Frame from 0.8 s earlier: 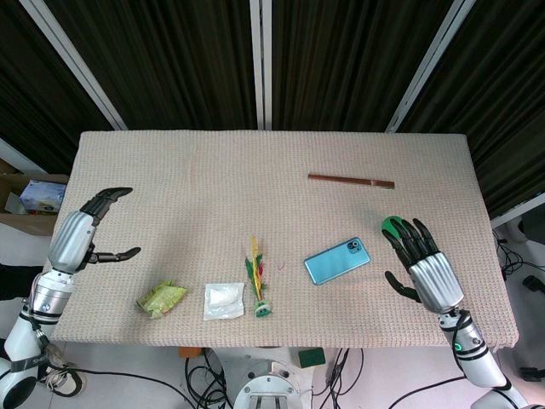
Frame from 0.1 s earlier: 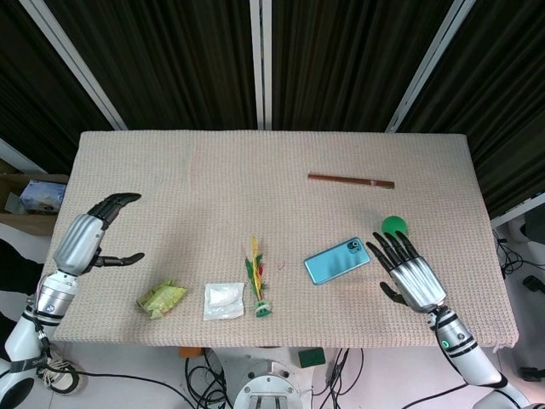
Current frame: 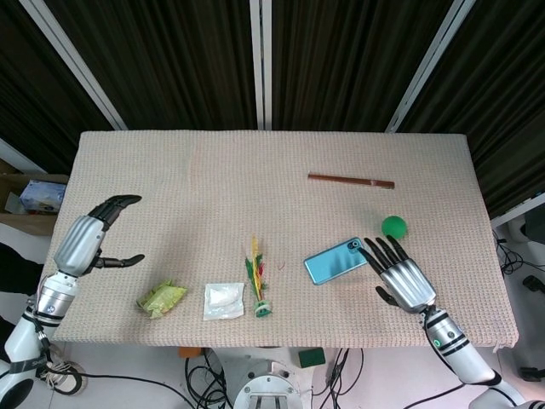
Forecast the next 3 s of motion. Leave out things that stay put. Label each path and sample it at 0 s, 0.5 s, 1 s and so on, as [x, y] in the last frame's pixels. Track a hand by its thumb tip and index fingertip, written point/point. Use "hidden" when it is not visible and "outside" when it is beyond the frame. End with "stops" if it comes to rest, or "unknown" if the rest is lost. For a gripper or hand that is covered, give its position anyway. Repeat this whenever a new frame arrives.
light blue smartphone: [337, 261] [337, 261] [337, 261] [337, 261] [335, 257] [322, 243] [312, 233]
left robot hand: [144, 256]/[141, 198] [140, 257]/[137, 200] [138, 257]/[134, 199] [136, 256]/[132, 199] stops
right robot hand: [377, 288]/[359, 249] [345, 285]/[319, 251] [341, 281]/[323, 253] [337, 277]/[322, 252] [332, 270]/[318, 250] [325, 254]/[306, 230] [320, 244]/[298, 215]

